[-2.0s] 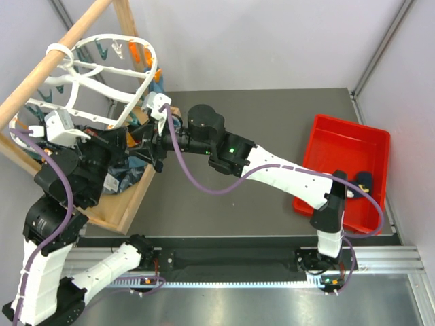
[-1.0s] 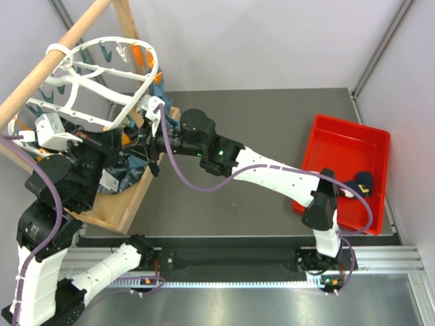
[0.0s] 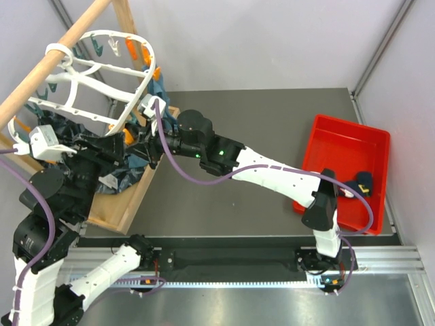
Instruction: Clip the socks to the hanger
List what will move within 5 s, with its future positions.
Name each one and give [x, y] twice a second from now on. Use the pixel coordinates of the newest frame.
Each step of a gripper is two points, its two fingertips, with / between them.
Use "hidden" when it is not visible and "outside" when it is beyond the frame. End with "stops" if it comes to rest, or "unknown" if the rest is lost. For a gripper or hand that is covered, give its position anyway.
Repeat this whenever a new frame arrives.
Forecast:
navy Santa sock: [353, 187] [353, 187] [353, 187] [353, 187] [353, 187] [353, 187] [353, 187] [353, 187] [351, 182] [346, 173] [347, 172]
robot's left gripper: [108, 141]/[121, 132] [120, 140]/[133, 130] [119, 139]/[129, 131] [120, 133]/[121, 132] [115, 134]/[118, 133] [116, 135]/[118, 134] [116, 136]/[119, 134] [119, 135]/[121, 134] stops
robot's right gripper: [124, 149]/[126, 146] [124, 149]/[126, 146] [124, 149]/[126, 146] [123, 157]/[132, 142] [182, 156]/[201, 134] [286, 142]/[313, 145] [340, 157]/[361, 175] [342, 180]/[359, 198] [340, 187]/[343, 190] [339, 171]/[339, 171] [349, 167]/[349, 167]

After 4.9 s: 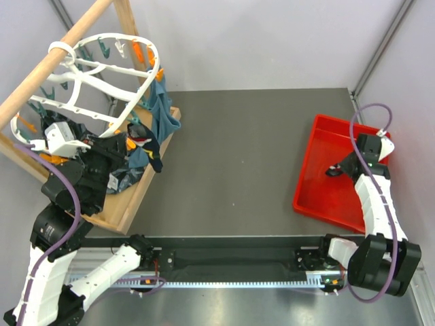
navy Santa sock: [349, 170] [340, 182] [340, 183] [338, 180] [336, 174] [342, 169] [342, 168] [342, 168] [342, 168] [342, 165] [345, 163]
robot's right gripper: [347, 168]/[347, 168] [334, 164]/[340, 179] [333, 174]/[342, 183] [331, 183]/[338, 191] [324, 171]/[325, 172] [337, 149]/[338, 166] [323, 131]/[345, 140] [330, 144]/[354, 137] [328, 162]/[349, 158] [327, 161]/[341, 161] [334, 161]/[335, 161]

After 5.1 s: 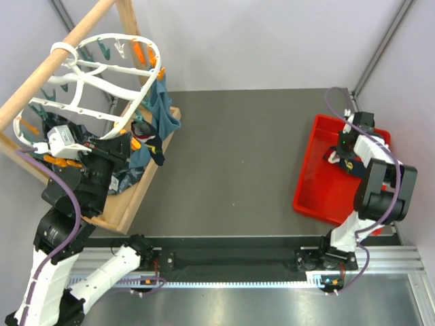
navy Santa sock: [149, 140] [150, 138] [150, 139] [149, 139] [148, 139] [148, 139] [146, 140] [144, 140] [142, 145] [140, 142] [141, 141]
navy Santa sock: [346, 162] [273, 148] [197, 151] [171, 151] [157, 151] [152, 150] [148, 151] [145, 153] [138, 156] [120, 155] [138, 159]
robot's left gripper: [127, 135]/[129, 133] [129, 133]/[131, 132] [131, 133]/[133, 131] [131, 133]/[133, 131] [131, 133]/[133, 131] [131, 133]/[133, 131] [130, 134]/[132, 132] [133, 141]/[141, 134] [118, 153]/[129, 147] [112, 168]/[123, 167] [181, 153]/[193, 154]
robot's right gripper: [339, 157]/[339, 157] [303, 120]/[303, 120] [197, 147]/[197, 147] [167, 152]/[167, 151] [160, 147]/[161, 146] [154, 146]/[154, 146] [149, 148]/[149, 148] [146, 148]/[146, 148] [139, 150]/[142, 147] [151, 157]/[162, 147] [223, 165]/[243, 157]

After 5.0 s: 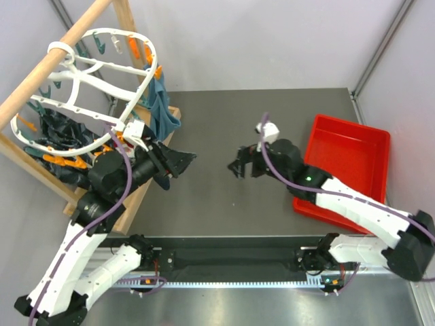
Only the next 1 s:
navy Santa sock: [139, 160] [128, 156] [127, 155]
robot's left gripper: [183, 153]/[195, 154] [212, 177]/[226, 182] [205, 204]/[212, 207]
robot's right gripper: [228, 165]/[249, 157] [249, 185]/[266, 179] [257, 190]/[266, 184]

